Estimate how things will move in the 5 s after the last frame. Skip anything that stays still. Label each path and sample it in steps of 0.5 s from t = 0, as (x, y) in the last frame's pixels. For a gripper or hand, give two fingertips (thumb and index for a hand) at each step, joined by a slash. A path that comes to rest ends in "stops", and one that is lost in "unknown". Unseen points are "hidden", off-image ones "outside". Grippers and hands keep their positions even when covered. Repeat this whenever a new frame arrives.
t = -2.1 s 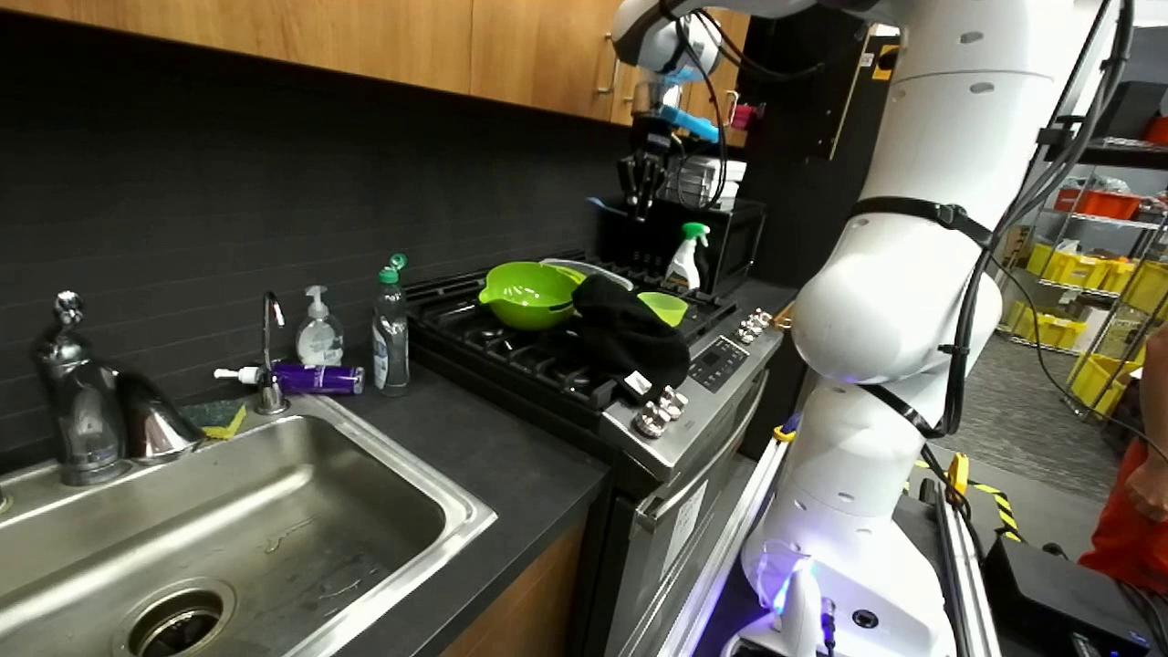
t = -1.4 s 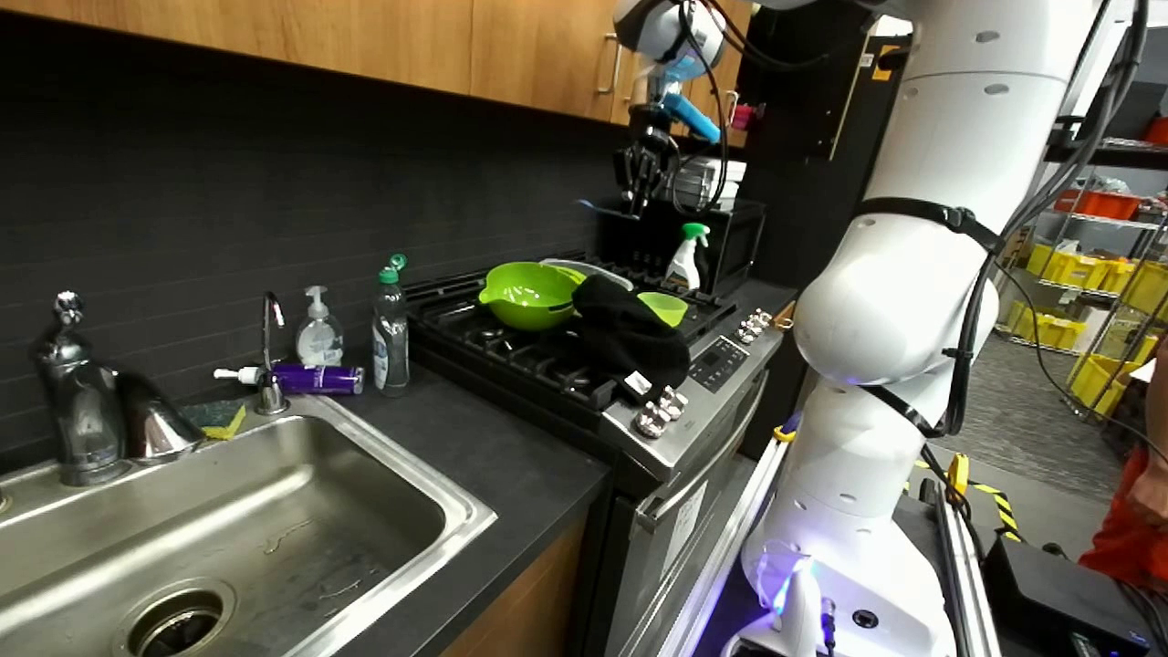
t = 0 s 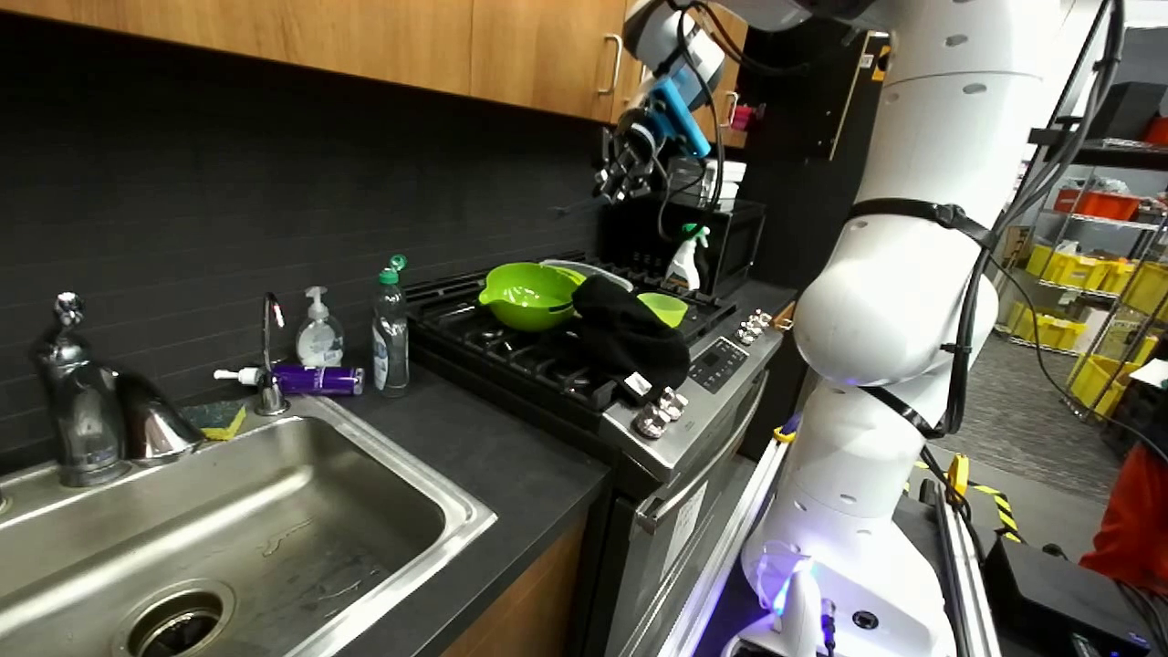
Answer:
blue-grey utensil: (586, 204) (573, 210) (569, 220) (565, 224) (563, 224) (559, 226) (553, 232) (544, 251) (540, 260) (539, 267) (540, 273)
gripper: (606, 205)/(599, 195) (588, 206)/(580, 196) (581, 216)/(573, 206) (577, 220)/(569, 212) (573, 213)/(566, 205) (570, 212)/(562, 204) (565, 216)/(556, 209) (554, 233)/(545, 226) (547, 247)/(538, 240) stops

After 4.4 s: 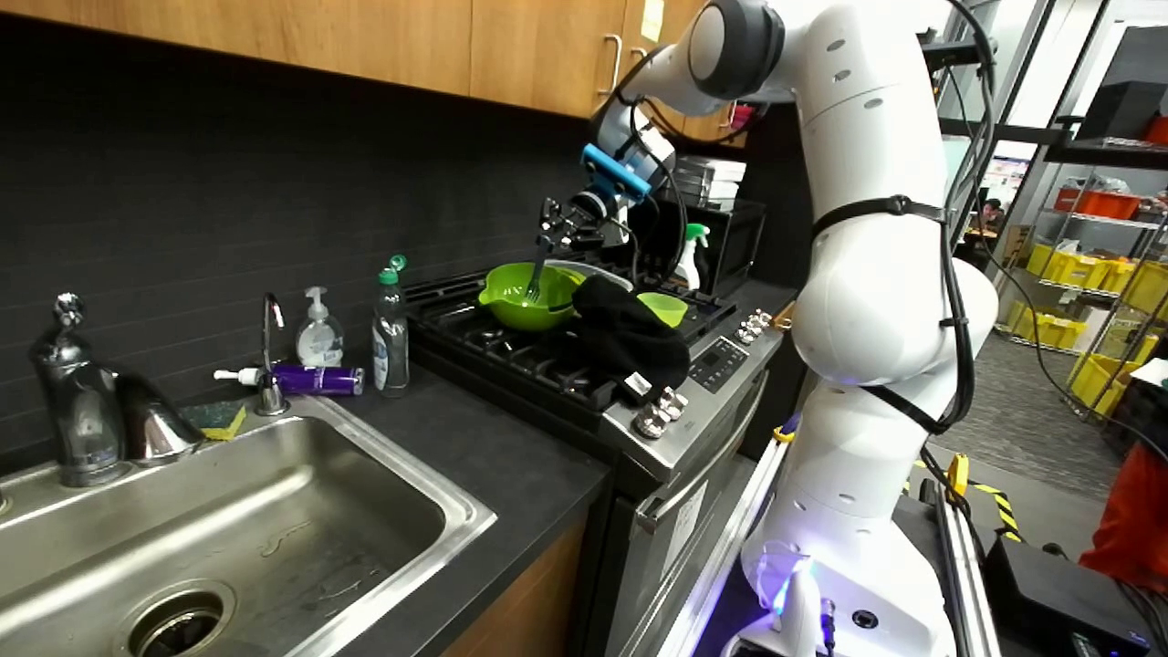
blue-grey utensil: (538, 266) (541, 271) (537, 278) (537, 281) (541, 287) (546, 290) (549, 290) stops
gripper: (549, 247)/(540, 241) (553, 251)/(543, 244) (548, 260)/(539, 254) (546, 262)/(537, 256) (550, 273)/(541, 267) (553, 277)/(544, 271) (559, 274)/(550, 268) (552, 274)/(543, 268) (549, 272)/(540, 266) (561, 270)/(552, 265) (566, 273)/(557, 268)

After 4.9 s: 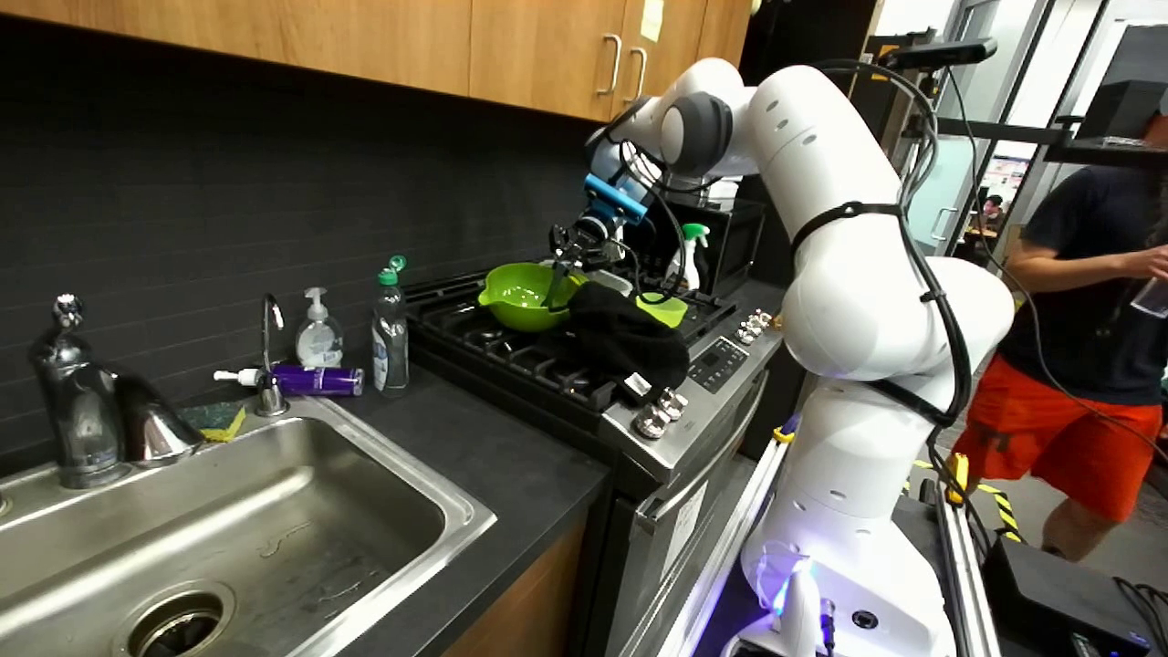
human hand on the left: (1163, 252)/(1166, 266) outside outside (1120, 470)/(1098, 477) (1164, 527)/(1155, 538) (1160, 530)/(1152, 541) outside (1018, 425)/(1024, 443) (1039, 424)/(1033, 434) (1000, 390)/(986, 395) (989, 378)/(978, 384)
gripper: (566, 271)/(557, 266) (563, 275)/(554, 269) (559, 274)/(550, 268) (547, 268)/(538, 263) (548, 267)/(539, 261) (555, 274)/(546, 268) (562, 276)/(553, 270) (574, 273)/(565, 268) (568, 274)/(559, 269) (551, 278)/(542, 272) (543, 274)/(534, 269)

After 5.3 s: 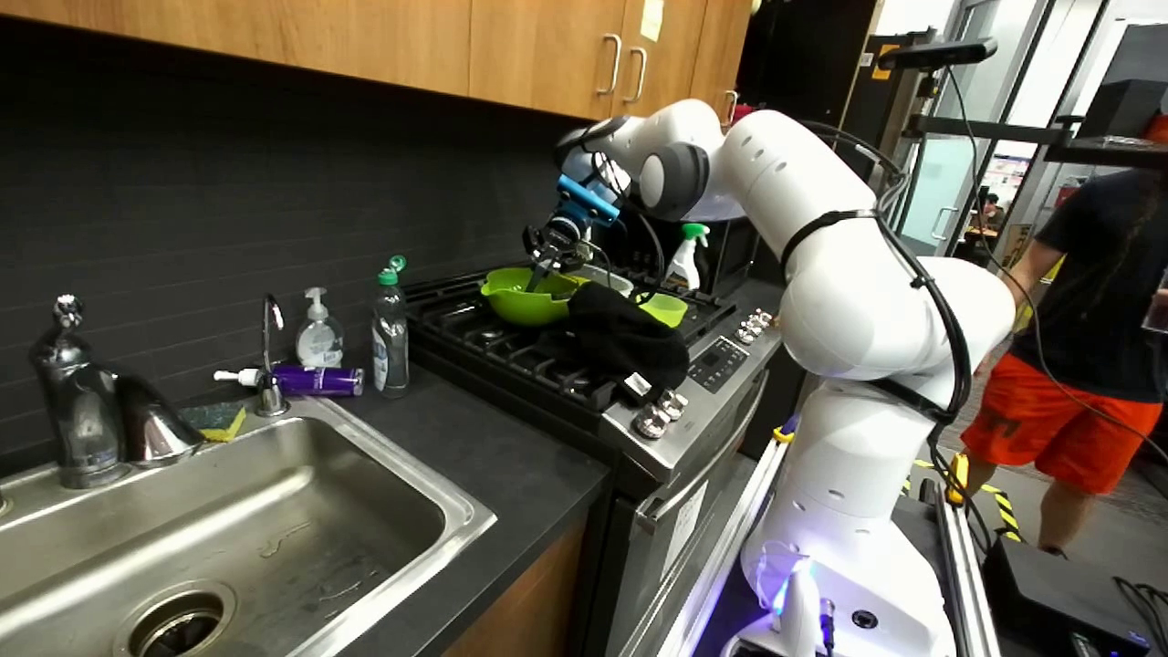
blue-grey utensil: (531, 285) (539, 287) (553, 290) (558, 288) (546, 290) (535, 290) (546, 289) (556, 288) (561, 289) (566, 290) (567, 280)
human hand on the left: (987, 374)/(978, 380) (1150, 383)/(1133, 398) outside outside outside outside outside (1141, 237)/(1153, 248) outside outside outside
gripper: (545, 272)/(536, 267) (552, 273)/(543, 267) (563, 276)/(554, 271) (569, 276)/(560, 271) (557, 277)/(548, 272) (548, 278)/(538, 273) (559, 273)/(550, 268) (566, 278)/(557, 274) (569, 280)/(560, 276) (577, 285)/(567, 280) (577, 273)/(567, 267)

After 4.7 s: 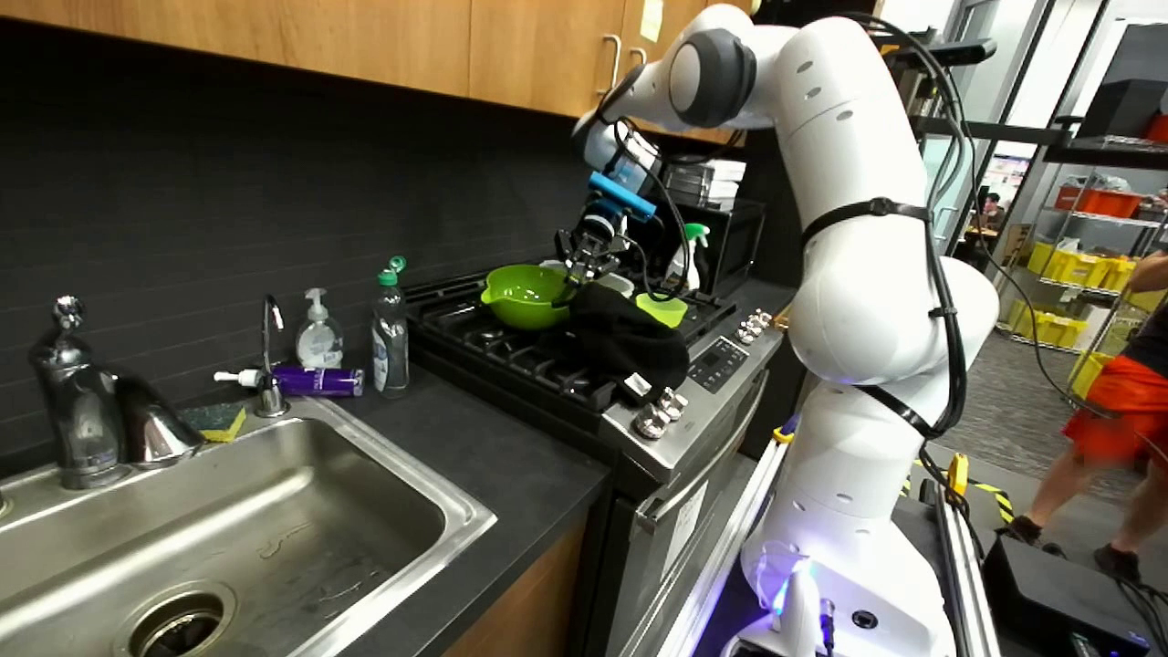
blue-grey utensil: (568, 290) (566, 270) (575, 270) (586, 269) stops
human hand on the left: outside (1122, 208)/(1132, 215) (1058, 216)/(1066, 223) (1040, 214)/(1047, 222) (1029, 239)/(1037, 246) (1020, 265)/(1027, 272) outside outside outside (1153, 179)/(1163, 172) (1140, 174)/(1152, 165)
human hand on the right: outside outside outside outside outside (1100, 418)/(1108, 429) outside outside outside outside (1152, 374)/(1157, 385)
gripper: (578, 284)/(569, 279) (575, 265)/(565, 259) (581, 266)/(571, 260) (593, 265)/(584, 259) (596, 261)/(587, 255) (599, 265)/(590, 260) (611, 269)/(602, 264) (605, 268)/(597, 263) (596, 265)/(588, 260) stops

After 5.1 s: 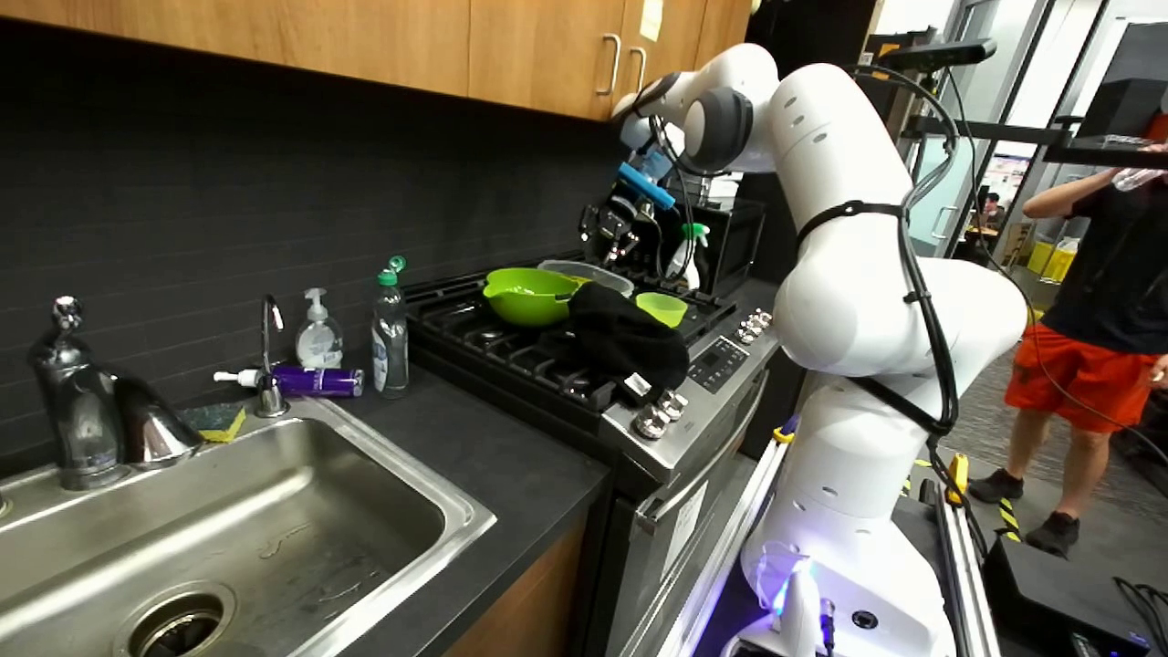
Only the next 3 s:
human hand on the left: (1135, 172)/(1148, 162) (1135, 177)/(1148, 166) (1124, 190)/(1136, 185) (1112, 205)/(1123, 206) (1100, 219)/(1110, 226) stops
gripper: (602, 265)/(583, 252) (613, 266)/(581, 243) (617, 262)/(584, 241) (622, 275)/(588, 253) (655, 277)/(620, 256) (680, 274)/(645, 257) (664, 271)/(629, 259)

